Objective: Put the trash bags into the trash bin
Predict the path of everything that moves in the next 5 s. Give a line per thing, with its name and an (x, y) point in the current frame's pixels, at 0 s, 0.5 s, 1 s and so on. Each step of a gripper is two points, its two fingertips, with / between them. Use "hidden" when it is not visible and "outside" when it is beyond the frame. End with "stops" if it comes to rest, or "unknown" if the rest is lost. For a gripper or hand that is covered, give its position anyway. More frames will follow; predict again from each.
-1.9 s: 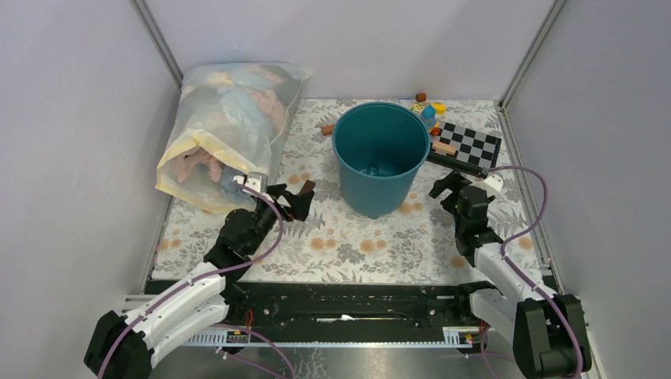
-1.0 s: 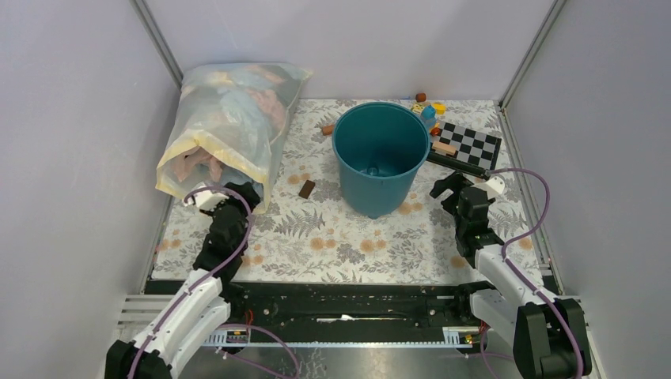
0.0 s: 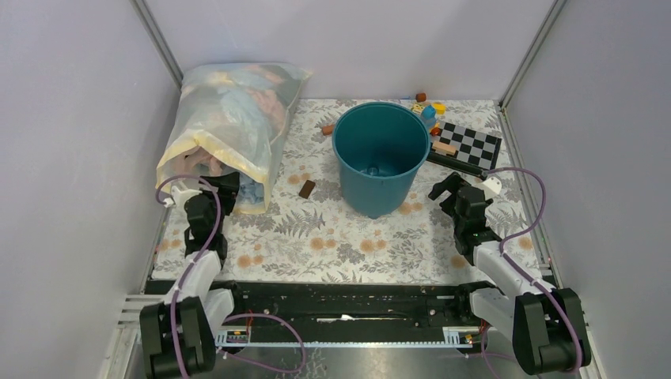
light blue plastic bag: (235, 180) (235, 180) (212, 186) (222, 184) (253, 180) (266, 182) (285, 191) (313, 202) (338, 208) (344, 202) (350, 198)
teal trash bin: (381, 157) (381, 157) (381, 157) (381, 157) (381, 157) (371, 154) (354, 141) (342, 129) (335, 121) stops
robot's left gripper: (231, 190)/(236, 173) (237, 181)/(237, 181) (206, 179)/(206, 179) (225, 181)/(225, 181) (239, 166)/(239, 166) (253, 171)/(253, 171) (273, 181)/(273, 181) (318, 198)/(318, 198) (335, 205)/(335, 205) (340, 192)/(340, 192) (338, 192)/(338, 192)
robot's right gripper: (436, 185)/(458, 200) (435, 185)/(458, 201) (435, 185)/(458, 201) (435, 185)/(457, 201) (422, 181)/(445, 192) (399, 190)/(419, 196) (361, 194)/(381, 193) (342, 165)/(362, 163) (370, 177)/(393, 177) (370, 218)/(385, 219) (380, 220)/(380, 220)

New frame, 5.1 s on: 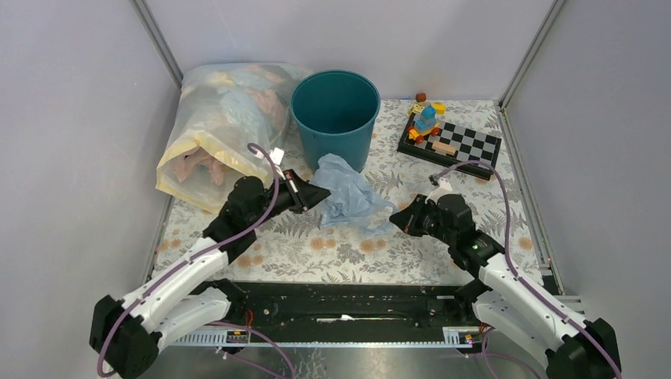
light blue plastic bag: (351, 197) (354, 199) (351, 214) (351, 217) (392, 204) (395, 211) (394, 207) (396, 205) (395, 200) (390, 198) (378, 200)
robot's left gripper: (329, 190)/(329, 190) (283, 192)/(283, 192) (296, 193)/(296, 193) (322, 184)/(322, 184) (345, 190)/(363, 191) (339, 218)/(360, 227) (351, 244)/(372, 256) (366, 240)/(378, 246) (356, 227)/(356, 227) (328, 228)/(328, 228) (327, 222)/(327, 222)
robot's right gripper: (391, 217)/(391, 217) (446, 212)/(446, 212) (413, 209)/(413, 209) (389, 210)/(389, 210) (405, 174)/(405, 174) (406, 173)/(406, 173) (404, 172)/(404, 172) (404, 172)/(404, 172) (436, 163)/(436, 163) (453, 151)/(453, 151) (428, 141)/(432, 141)

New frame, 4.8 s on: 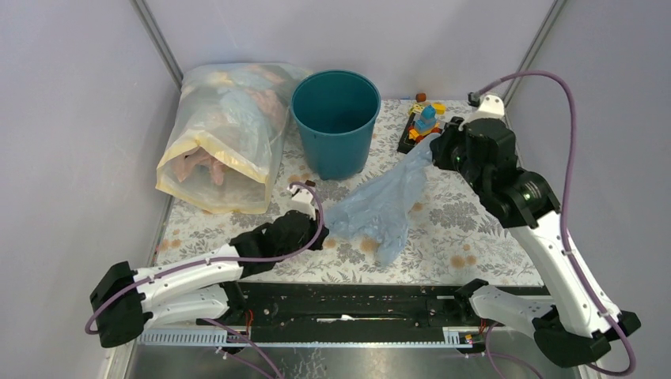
light blue plastic bag: (383, 205) (369, 191) (354, 212) (350, 215) (349, 211) (361, 210) (397, 216) (405, 218) (404, 219) (399, 215) (388, 201)
robot's left gripper: (328, 230)/(328, 230) (323, 216)/(323, 216) (341, 212)/(341, 212) (338, 207)/(338, 207) (332, 204)/(332, 204) (296, 190)/(296, 190) (293, 198)/(301, 192) (328, 241)/(342, 240) (350, 260)/(369, 259) (369, 251)/(376, 248) (337, 208)/(337, 208)
robot's right gripper: (432, 142)/(434, 143) (410, 132)/(446, 132) (390, 180)/(416, 174) (370, 239)/(388, 234) (364, 251)/(375, 249) (401, 226)/(401, 226) (429, 207)/(429, 207) (415, 212)/(415, 212) (409, 215)/(409, 215) (407, 217)/(407, 217) (434, 209)/(434, 209)

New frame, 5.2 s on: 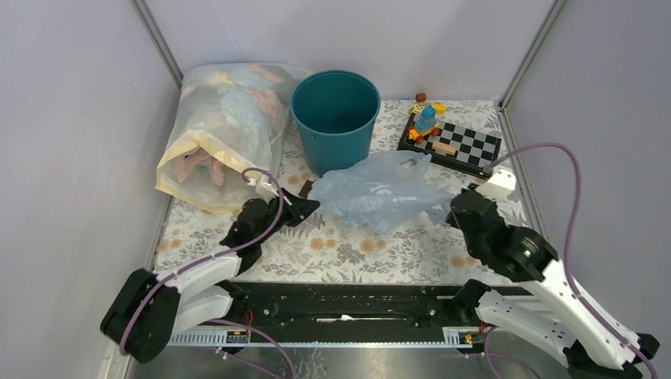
light blue plastic bag: (382, 192) (372, 197) (364, 205) (366, 203) (367, 201) (367, 201) (366, 200) (367, 201) (369, 204) stops
robot's left gripper: (319, 202)/(319, 202) (308, 212)/(308, 212) (308, 219)/(308, 219) (307, 219)/(307, 219) (306, 220)/(306, 220) (305, 226)/(305, 226) (305, 226)/(305, 226) (303, 224)/(303, 224) (303, 220)/(303, 220) stops
robot's right gripper: (456, 201)/(456, 201) (439, 200)/(450, 201) (398, 208)/(424, 202) (382, 193)/(403, 184) (335, 254)/(348, 243) (322, 242)/(342, 234) (324, 234)/(339, 230) (345, 235)/(345, 235) (355, 262)/(360, 260) (357, 265)/(370, 257) (355, 247)/(366, 242)

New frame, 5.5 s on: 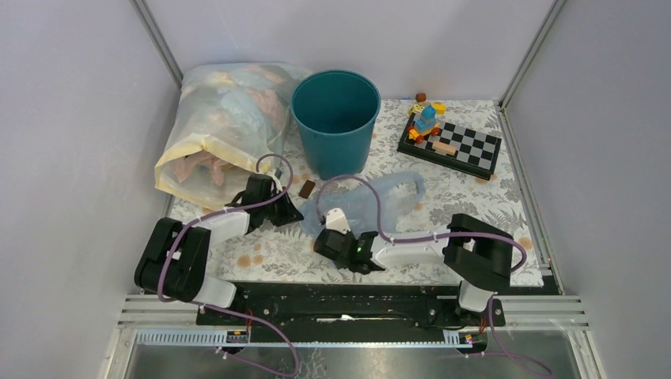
light blue plastic bag: (362, 206) (355, 224) (355, 223) (356, 222) (356, 221) (356, 221) (357, 220) (352, 214) (349, 215) (346, 219) (342, 225)
robot's left gripper: (303, 217)/(303, 217) (308, 201)/(308, 201) (306, 183)/(312, 181) (301, 192)/(316, 188) (303, 243)/(316, 241) (299, 243)/(310, 241) (306, 240)/(307, 240) (289, 220)/(289, 220) (287, 224)/(287, 224) (287, 226)/(287, 226) (292, 214)/(292, 214)
robot's right gripper: (338, 256)/(346, 251) (306, 290)/(320, 276) (335, 259)/(363, 242) (372, 258)/(397, 247) (372, 262)/(395, 252) (375, 262)/(390, 256) (385, 263)/(391, 260) (413, 247)/(414, 247) (387, 247)/(414, 240) (368, 226)/(387, 221) (329, 257)/(345, 248)

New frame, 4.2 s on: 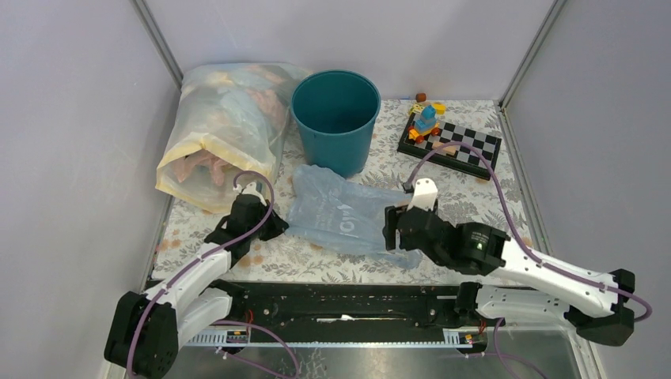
robot's left gripper: (287, 224)/(287, 224) (288, 223)/(288, 223) (290, 210)/(290, 210) (288, 211)/(288, 211) (289, 211)/(289, 211) (289, 210)/(289, 210) (286, 211)/(286, 211) (280, 207)/(280, 207) (283, 195)/(283, 195) (291, 196)/(291, 196) (292, 197)/(292, 197)
robot's right gripper: (384, 230)/(410, 224) (354, 239)/(364, 236) (336, 245)/(358, 234) (373, 216)/(396, 212) (361, 210)/(384, 202) (380, 208)/(380, 208) (404, 191)/(404, 191) (425, 173)/(425, 173) (411, 172)/(425, 170) (362, 186)/(388, 172) (351, 173)/(375, 159)

